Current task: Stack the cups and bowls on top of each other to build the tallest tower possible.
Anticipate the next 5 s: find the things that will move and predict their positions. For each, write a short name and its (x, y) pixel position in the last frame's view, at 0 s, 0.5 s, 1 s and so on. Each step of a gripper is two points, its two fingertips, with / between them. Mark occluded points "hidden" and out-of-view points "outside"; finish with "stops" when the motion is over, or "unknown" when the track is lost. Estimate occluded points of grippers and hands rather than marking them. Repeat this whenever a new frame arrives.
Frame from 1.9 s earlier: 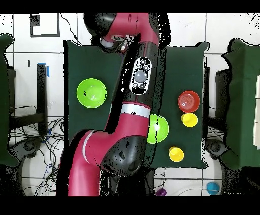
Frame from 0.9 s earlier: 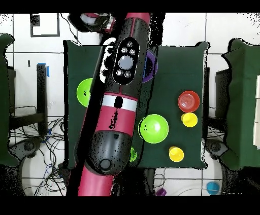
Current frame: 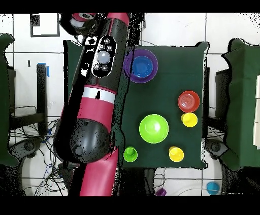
gripper: (92, 35)/(101, 38) (90, 37)/(99, 41) (87, 44)/(94, 47) (82, 53)/(90, 56) (90, 58)/(97, 61) (102, 65)/(108, 69) (102, 68)/(109, 72) (100, 64)/(106, 69) (112, 59)/(116, 66) (129, 55)/(133, 63) (128, 51)/(131, 59)

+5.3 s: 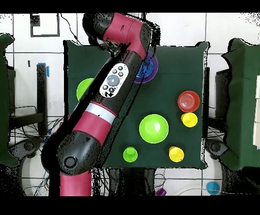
gripper: (122, 50)/(124, 58) (109, 50)/(109, 58) (102, 54)/(103, 62) (95, 56)/(96, 64) (87, 58)/(88, 66) (78, 64)/(80, 72) (83, 70)/(84, 78) (98, 71)/(98, 79) (107, 72)/(107, 80) (107, 76)/(107, 83) (107, 80)/(106, 88)

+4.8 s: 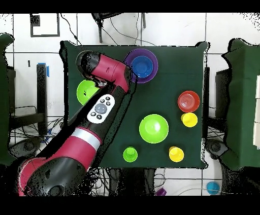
lime green bowl: (92, 93) (92, 93) (92, 93) (92, 93) (94, 93) (95, 93) (97, 93) (99, 95) stops
gripper: (107, 79)/(107, 87) (105, 82)/(105, 89) (104, 83)/(104, 90) (104, 82)/(104, 90) (103, 80)/(103, 87) (101, 78)/(101, 85) (98, 78)/(99, 85) (96, 79)/(96, 86) stops

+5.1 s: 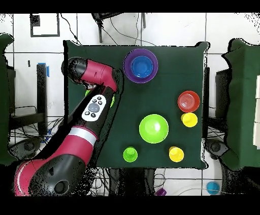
lime green bowl: (100, 97) (100, 96) (99, 96) (99, 96) (102, 97) (123, 95) (140, 89) (134, 75) (140, 58) (154, 54) (154, 53)
gripper: (96, 81)/(96, 88) (96, 81)/(97, 88) (96, 84)/(96, 84) (97, 84)/(97, 84) (105, 84)/(105, 84) (131, 80)/(131, 80) (140, 74)/(140, 74) (130, 56)/(130, 56) (135, 41)/(135, 41) (146, 40)/(146, 40) (143, 43)/(143, 43)

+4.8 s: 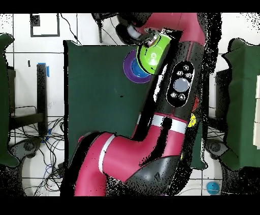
lime green bowl: (157, 54) (150, 52) (138, 46) (136, 44) (136, 46) (136, 50) (138, 52) (143, 52) (150, 52) (154, 54) (156, 56)
gripper: (146, 42)/(146, 42) (138, 41)/(138, 41) (125, 37)/(125, 37) (123, 35)/(123, 35) (123, 39)/(123, 39) (123, 46)/(123, 46) (124, 48)/(124, 48) (130, 48)/(130, 48) (136, 47)/(136, 47) (139, 46)/(139, 46) (143, 49)/(143, 49)

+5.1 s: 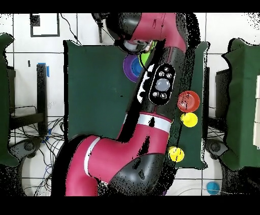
lime green bowl: (157, 56) (156, 58) (148, 58) (145, 58) (145, 58) (145, 58) (145, 58) (145, 59) (144, 61) (142, 62) hidden
gripper: (143, 50)/(143, 50) (142, 52)/(142, 52) (135, 52)/(135, 52) (131, 50)/(131, 50) (131, 48)/(131, 48) (132, 49)/(132, 49) (132, 48)/(132, 48) (132, 49)/(132, 49) (131, 52)/(131, 52) (128, 58)/(128, 58) (128, 61)/(128, 61)

